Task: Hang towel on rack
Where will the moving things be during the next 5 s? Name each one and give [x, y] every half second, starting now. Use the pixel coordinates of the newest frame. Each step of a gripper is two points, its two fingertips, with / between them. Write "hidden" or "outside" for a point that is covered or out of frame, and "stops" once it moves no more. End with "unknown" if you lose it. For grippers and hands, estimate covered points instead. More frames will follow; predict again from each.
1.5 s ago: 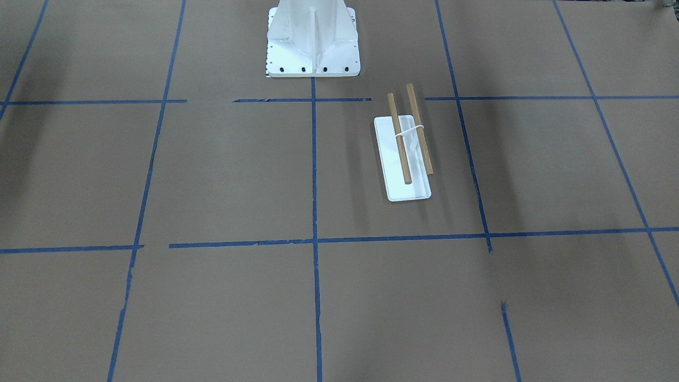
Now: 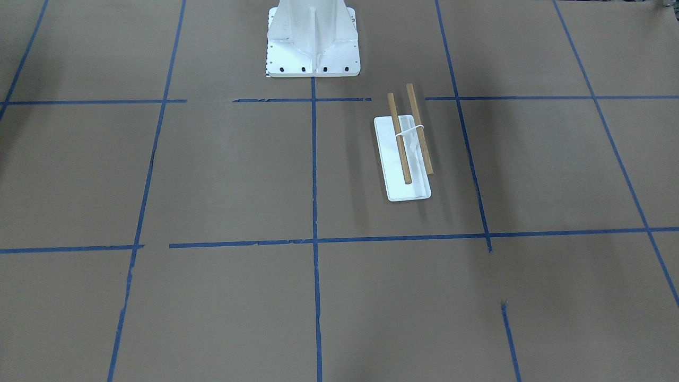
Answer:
purple towel: hidden hidden hidden hidden hidden hidden hidden hidden hidden [109, 248] [191, 227]
robot's left gripper: outside outside outside outside outside outside outside outside outside outside/[645, 172] [542, 197]/[504, 189]
robot's right gripper: outside outside outside outside outside outside outside outside outside [81, 234]/[78, 237] [209, 203]/[205, 205]

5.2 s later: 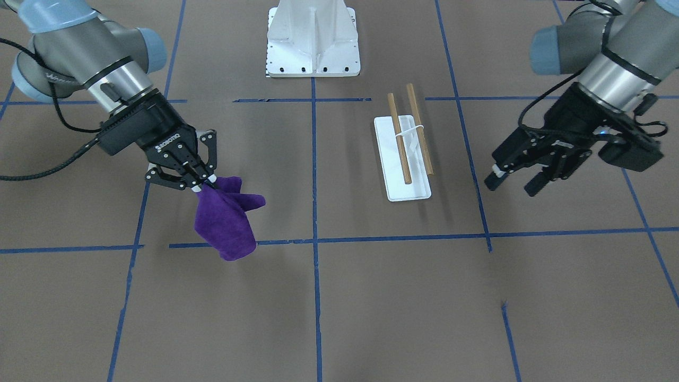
purple towel: [226, 218] [266, 185] [305, 153] [326, 137] [327, 138] [329, 154] [331, 170] [336, 175] [342, 171] [335, 153] [327, 132]
robot's left gripper: [496, 190]/[461, 186] [424, 177]/[400, 184] [378, 173]/[352, 184] [355, 162]/[327, 171] [345, 157]/[317, 165] [329, 162]/[326, 162] [331, 159]/[330, 160] [340, 162]/[338, 162] [341, 153]/[339, 153] [333, 122]/[331, 122] [305, 103]/[303, 103]
robot's right gripper: [240, 186]/[236, 189] [292, 143]/[289, 146] [320, 115]/[317, 117] [324, 110]/[321, 112] [324, 109]/[321, 112] [324, 108]/[321, 110] [328, 88]/[315, 100] [302, 56]/[263, 89] [215, 55]/[169, 82] [105, 82]/[46, 99] outside

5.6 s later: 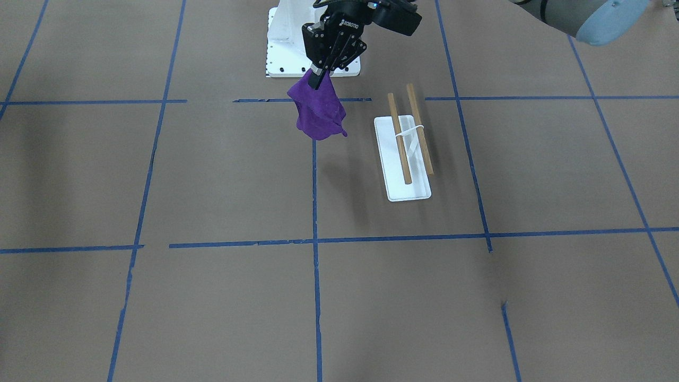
purple towel: [317, 108] [359, 119] [401, 130] [418, 134] [427, 136] [417, 140] [408, 143] stops
robot's left gripper: [313, 88]/[311, 88] [356, 93]/[355, 93] [416, 117]/[415, 117] [466, 130]/[465, 130] [477, 131]/[476, 132] [485, 122]/[462, 137] [513, 125]/[475, 138] [568, 132]/[522, 138] [677, 151]/[625, 148] outside outside

